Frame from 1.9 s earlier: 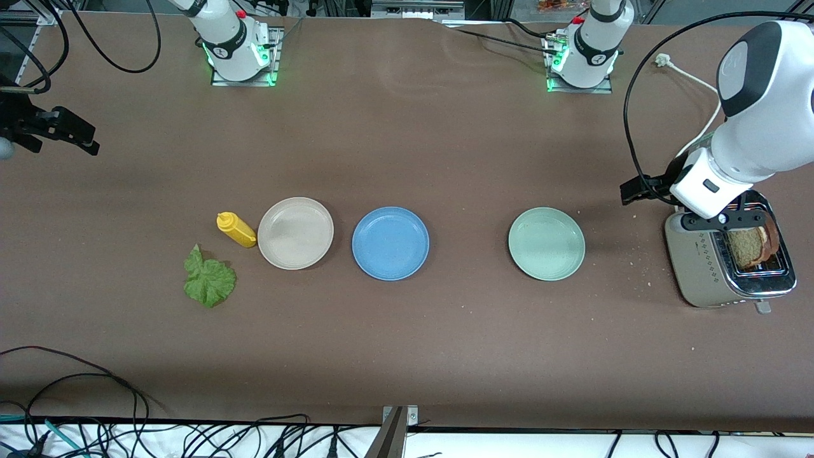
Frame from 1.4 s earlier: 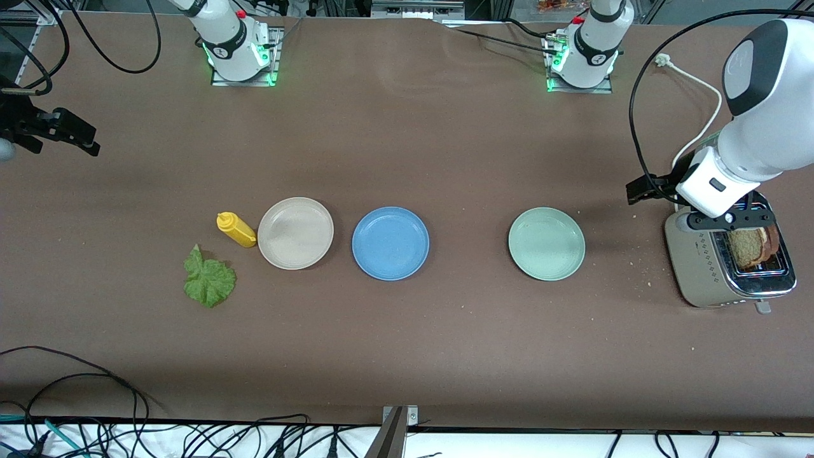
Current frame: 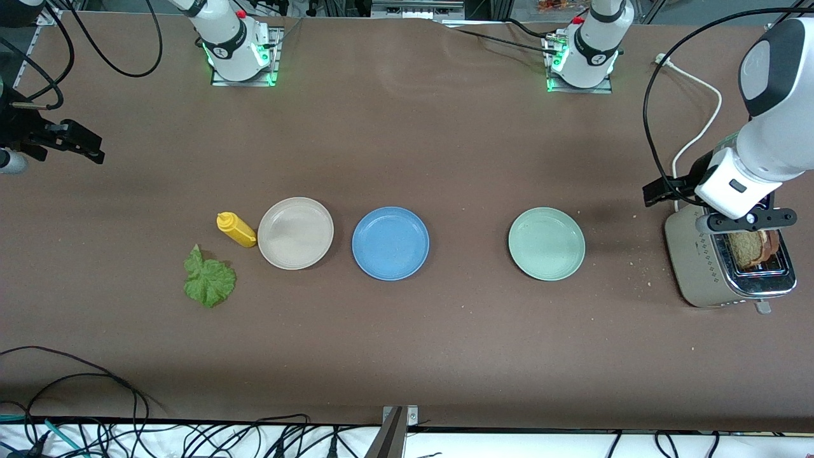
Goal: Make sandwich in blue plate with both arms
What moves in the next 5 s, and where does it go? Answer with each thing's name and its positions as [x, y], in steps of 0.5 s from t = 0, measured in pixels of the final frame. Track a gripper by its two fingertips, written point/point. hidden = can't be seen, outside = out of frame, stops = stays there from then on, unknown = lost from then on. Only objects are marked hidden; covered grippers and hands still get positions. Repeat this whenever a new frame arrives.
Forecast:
robot's left gripper: [647, 201]/[694, 198] [659, 202]/[705, 196] [661, 199]/[707, 194] [675, 200]/[720, 193] [684, 201]/[729, 192] [714, 200]/[759, 189] [744, 198]/[788, 187] [740, 212]/[784, 201] [731, 216]/[774, 209] [735, 224]/[777, 221] [731, 231]/[773, 230]
robot's right gripper: [47, 156]/[100, 159] [46, 157]/[99, 160] [45, 157]/[99, 160] [45, 157]/[98, 160] [39, 156]/[94, 159] [40, 156]/[94, 159] [40, 157]/[95, 159] [67, 159]/[121, 158] stops

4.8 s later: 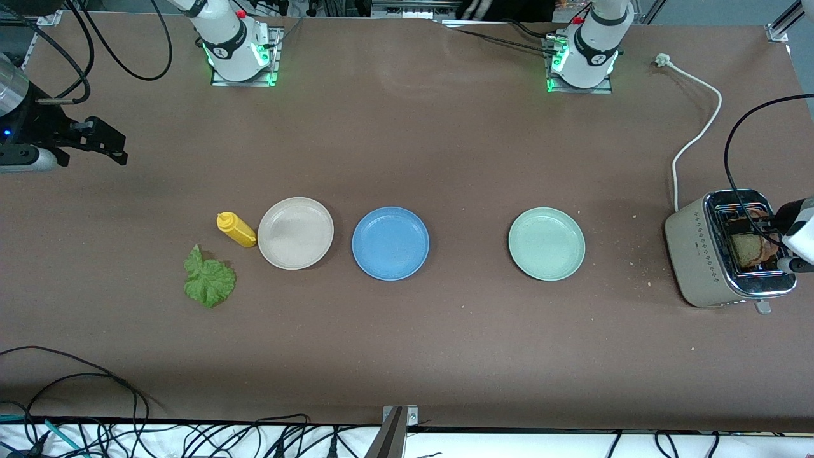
bread slice: [745, 242] [745, 242] [745, 242] [745, 242] [745, 242] [749, 238] [727, 224] [617, 213] [499, 232] [415, 247] [387, 247]
robot's left gripper: [731, 230]/[773, 228] [730, 231]/[770, 230] [722, 231]/[761, 231] [731, 233]/[747, 233] [741, 234]/[747, 234] [763, 225]/[768, 225] [738, 208]/[743, 208] [625, 194]/[629, 193] [495, 223]/[498, 221] [407, 234]/[410, 231] [379, 231]/[382, 229]

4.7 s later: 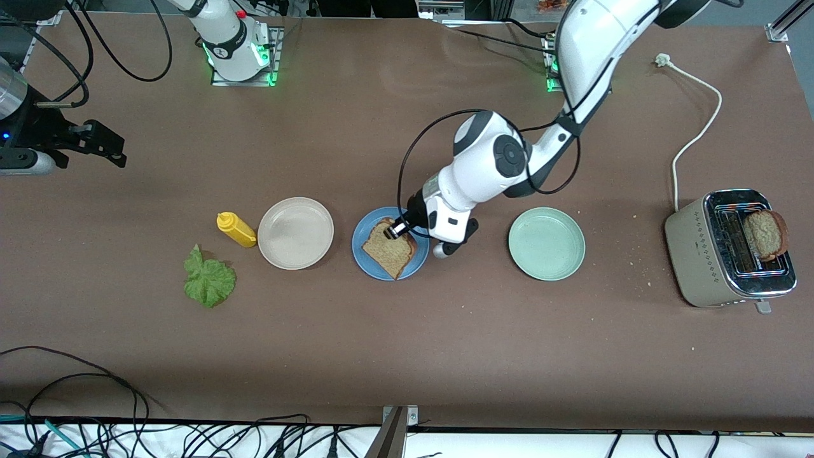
robot's left gripper: [387, 233]/[390, 231] [375, 226]/[378, 224] [374, 226]/[377, 224] [375, 227]/[379, 225] [371, 234]/[390, 221] [380, 229]/[405, 213] [393, 216]/[420, 200] [455, 219]/[486, 199] [562, 222]/[598, 201] [636, 202]/[678, 191] [664, 201]/[707, 195]
robot's right gripper: [68, 164]/[121, 163] [68, 164]/[121, 163] [68, 164]/[121, 163] [68, 164]/[121, 163] [68, 164]/[121, 163] [68, 164]/[121, 163] [68, 164]/[121, 163] [67, 164]/[121, 164] [68, 166]/[121, 166] [68, 170]/[121, 170] [89, 185]/[138, 184]

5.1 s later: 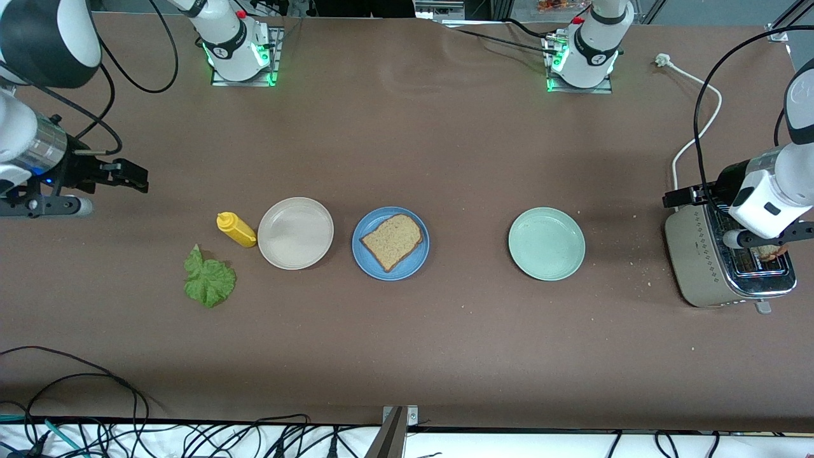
green lettuce leaf: [209, 279] [209, 279] [209, 279] [209, 279] [210, 281] [211, 282] [210, 287] [199, 283] [183, 270] [205, 256] [276, 242]
robot's right gripper: [94, 188]/[143, 188] [115, 223]/[161, 221] [138, 254]/[179, 250] [169, 280]/[205, 275] [184, 272]/[218, 266] [189, 273]/[219, 266] [197, 272]/[204, 271] [187, 267]/[192, 266] [173, 252]/[176, 251] [184, 235]/[188, 235] [269, 221]/[273, 221]

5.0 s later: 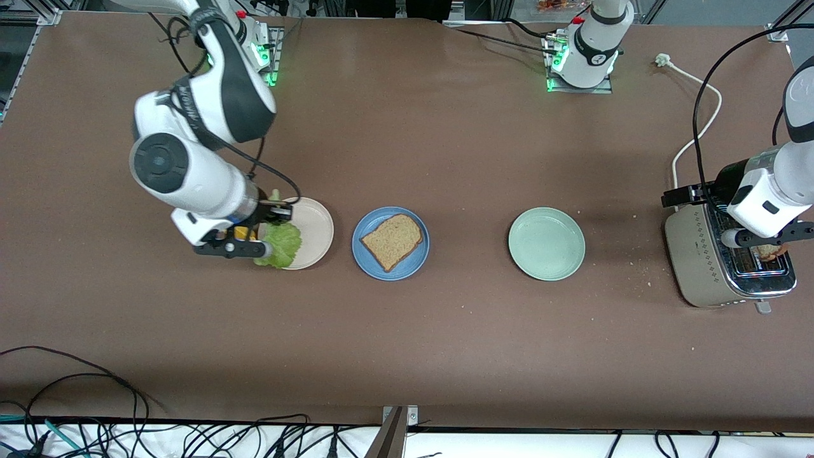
green lettuce leaf: [279, 242] [342, 247] [374, 250] [380, 256] [383, 257] [384, 255] stops
robot's right gripper: [271, 221]/[275, 222] [340, 230]/[343, 231] [384, 236]/[387, 237] [385, 240]/[388, 241] [388, 243]/[393, 245] [376, 237]/[405, 249] [354, 229]/[391, 241] [295, 244]/[336, 240] [225, 239]/[261, 218] [169, 233]/[195, 199] [154, 230]/[165, 191]

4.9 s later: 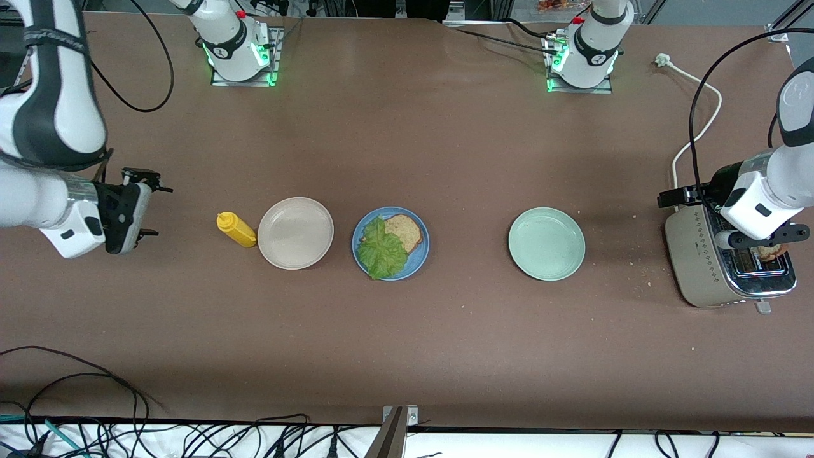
yellow mustard bottle: [237, 229] [237, 229] [237, 229] [237, 229] [237, 230] [239, 238] [233, 246] [232, 250] [250, 253] [286, 251] [309, 242]
robot's right gripper: [154, 231]/[168, 191] [183, 237]/[185, 199] [212, 247]/[210, 212] [234, 253]/[231, 220] [242, 256]/[239, 224] [252, 253]/[251, 235] [246, 256]/[245, 245] [227, 259]/[227, 248] [238, 259]/[240, 247] [266, 250]/[269, 238] [276, 241]/[279, 230]

